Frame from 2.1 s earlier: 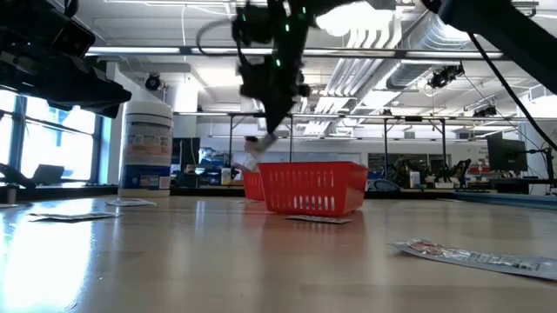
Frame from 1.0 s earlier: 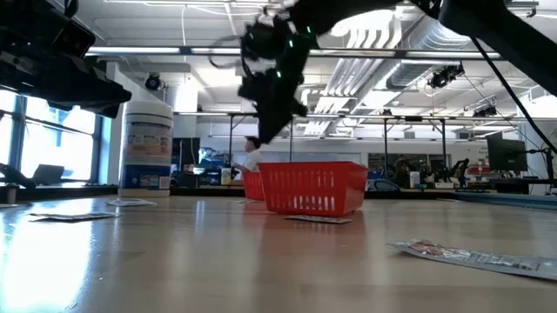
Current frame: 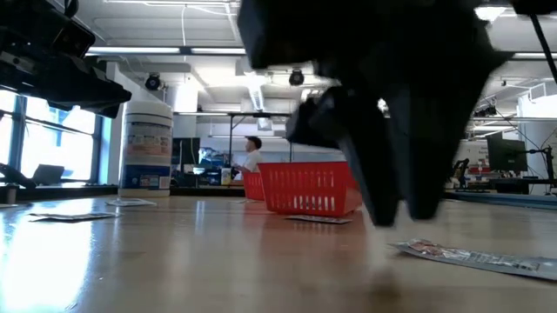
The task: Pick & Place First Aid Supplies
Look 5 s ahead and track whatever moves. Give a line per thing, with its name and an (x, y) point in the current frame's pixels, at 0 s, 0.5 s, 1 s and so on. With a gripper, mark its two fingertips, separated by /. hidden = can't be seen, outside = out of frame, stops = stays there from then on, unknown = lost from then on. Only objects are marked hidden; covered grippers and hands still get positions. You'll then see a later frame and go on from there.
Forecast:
silver and red foil packet: (480, 259) (457, 256) (434, 252) (411, 249) (412, 249) (413, 249) (407, 241) (361, 237) (243, 143) (213, 203) (213, 203)
robot's right gripper: (422, 224)/(390, 229) (423, 235)/(389, 236) (399, 251)/(375, 248) (380, 238)/(356, 236) (377, 238)/(346, 238) (366, 249)/(342, 247) (348, 247)/(342, 246) (316, 221)/(316, 221) (239, 116)/(239, 116) (260, 124)/(260, 124) (208, 136)/(208, 136)

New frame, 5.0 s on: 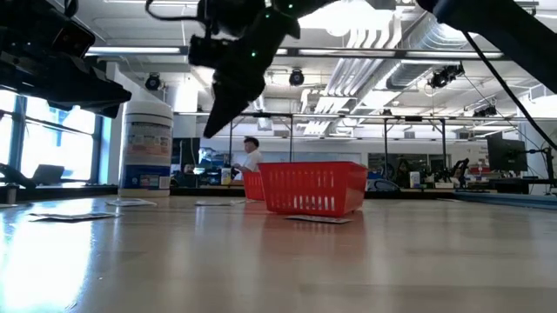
robot's right gripper: (208, 136)/(208, 136) (222, 193)/(220, 191) (233, 201)/(231, 200) (225, 198)/(222, 194) (219, 208)/(218, 205) (216, 197)/(216, 195) (220, 207)/(220, 205) (227, 212)/(226, 209) (229, 213)/(229, 212) (223, 205)/(223, 205) (220, 194)/(220, 194)

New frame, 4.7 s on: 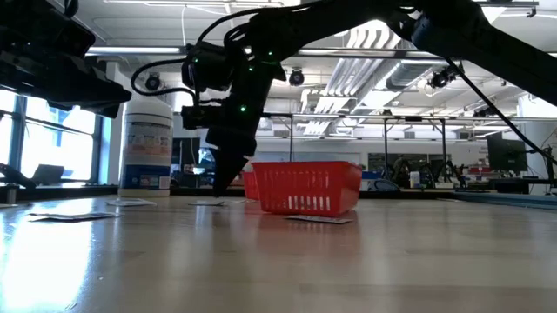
red plastic basket: (307, 187) (307, 187) (329, 188) (338, 188) stops
robot's right gripper: (218, 197)/(218, 197) (223, 195)/(223, 194) (228, 208)/(227, 204) (234, 201)/(233, 198) (230, 203)/(227, 200) (237, 216)/(235, 212) (237, 216)/(236, 215) (224, 213)/(224, 213) (216, 194)/(216, 194) (211, 192)/(211, 191) (205, 194)/(206, 193)

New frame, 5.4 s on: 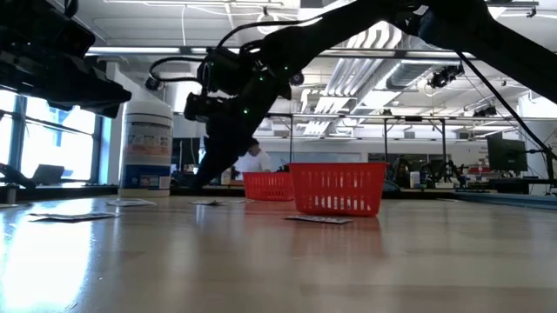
silver and red foil packet: (207, 203) (208, 202) (208, 202) (208, 201) (209, 199) (226, 190) (256, 164) hidden hidden hidden hidden
robot's right gripper: (196, 189)/(196, 189) (210, 186)/(210, 185) (219, 204)/(218, 202) (222, 205)/(222, 204) (226, 207)/(226, 207) (220, 178)/(220, 178) (255, 147)/(255, 147) (268, 161)/(271, 160) (218, 158)/(224, 159) (232, 182)/(239, 183) (232, 199)/(239, 199)

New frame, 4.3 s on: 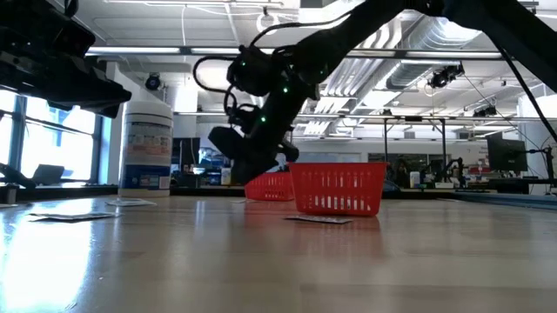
robot's right gripper: (233, 182)/(240, 181) (233, 199)/(241, 199) (228, 195)/(232, 196) (223, 182)/(228, 180) (226, 204)/(237, 201) (236, 213)/(246, 210) (247, 214)/(251, 213) (251, 213)/(251, 213) (236, 201)/(240, 201) (233, 184)/(239, 184) (243, 198)/(252, 197)

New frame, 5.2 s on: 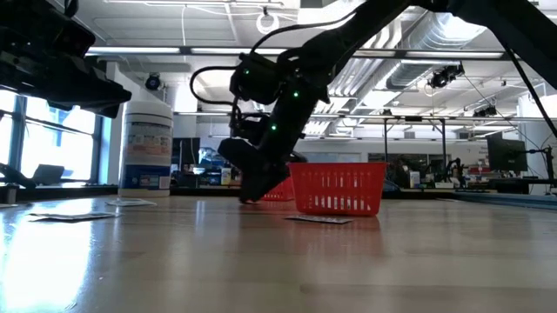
robot's right gripper: (243, 201)/(253, 199) (237, 196)/(246, 194) (239, 202)/(248, 200) (242, 214)/(246, 213) (243, 207)/(243, 207) (235, 177)/(235, 177) (228, 175)/(231, 175) (233, 195)/(240, 193) (233, 199)/(241, 198) (238, 211)/(243, 210) (241, 213)/(241, 213)

